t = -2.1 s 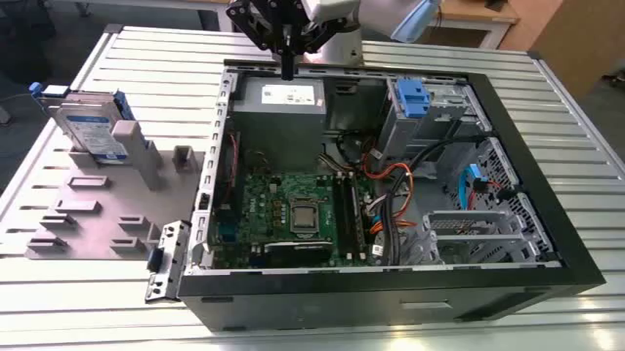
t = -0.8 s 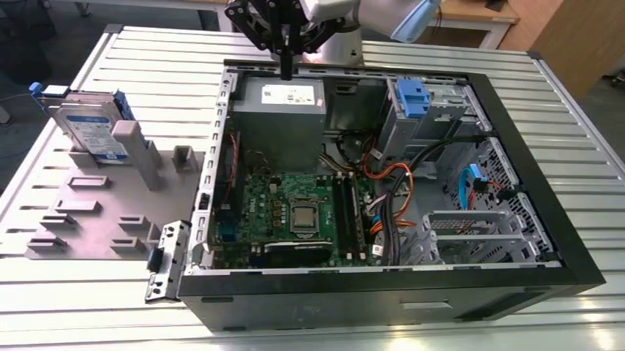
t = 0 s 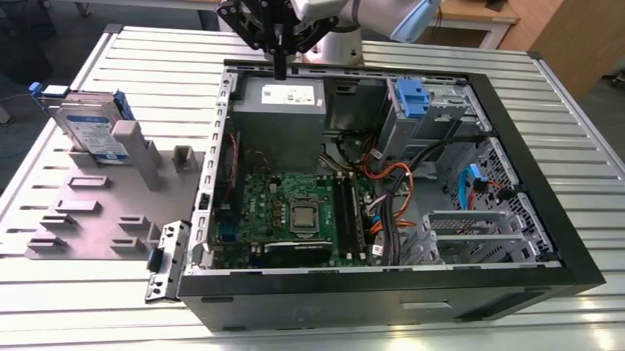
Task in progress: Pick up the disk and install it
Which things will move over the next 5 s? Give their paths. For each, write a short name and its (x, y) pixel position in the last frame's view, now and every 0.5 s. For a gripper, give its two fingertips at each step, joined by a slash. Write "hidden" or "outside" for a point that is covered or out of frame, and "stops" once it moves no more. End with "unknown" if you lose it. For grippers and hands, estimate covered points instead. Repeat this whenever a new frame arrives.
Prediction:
black robot gripper: (277, 79)/(283, 79) (277, 79)/(282, 79) (275, 79)/(280, 79) (273, 79)/(278, 79) (270, 79)/(276, 79) (267, 79)/(272, 79) (263, 78)/(268, 78) (259, 78)/(265, 78) (254, 78)/(259, 78) (248, 78)/(253, 78) (242, 77)/(247, 77)

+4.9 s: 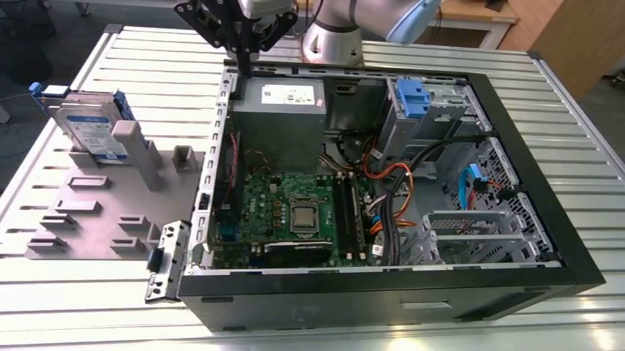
black robot gripper: (243, 77)/(248, 77) (236, 77)/(242, 77) (229, 77)/(235, 77) (223, 77)/(228, 77) (216, 77)/(222, 77) (210, 76)/(215, 76) (202, 76)/(208, 76) (195, 76)/(201, 76) (187, 76)/(193, 76) (180, 75)/(185, 75) (172, 75)/(178, 75)

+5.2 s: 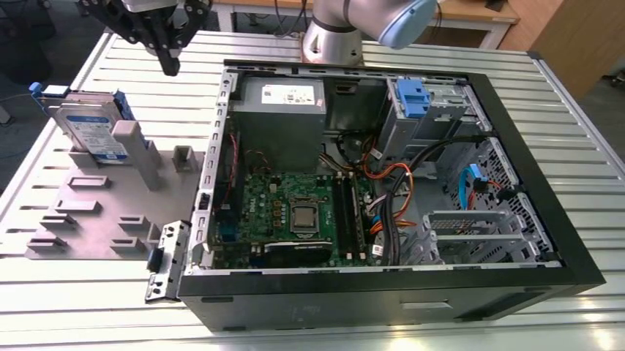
black robot gripper: (169, 75)/(175, 75) (166, 75)/(172, 75) (163, 75)/(169, 75) (160, 74)/(166, 74) (156, 75)/(161, 75) (149, 76)/(155, 76) (143, 77)/(149, 77) (136, 78)/(142, 78) (130, 79)/(136, 79) (122, 80)/(128, 80) (115, 82)/(120, 82)

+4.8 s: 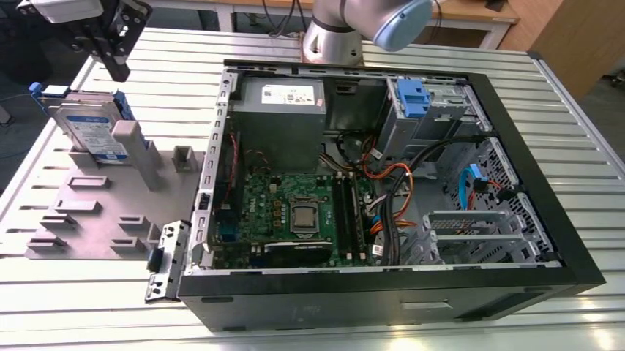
black robot gripper: (117, 81)/(123, 81) (111, 83)/(117, 83) (104, 84)/(110, 84) (98, 86)/(104, 86) (94, 88)/(99, 88) (90, 89)/(95, 89) (86, 90)/(91, 90) (83, 91)/(88, 91) (81, 92)/(86, 92) (79, 93)/(83, 93) (76, 93)/(81, 93)

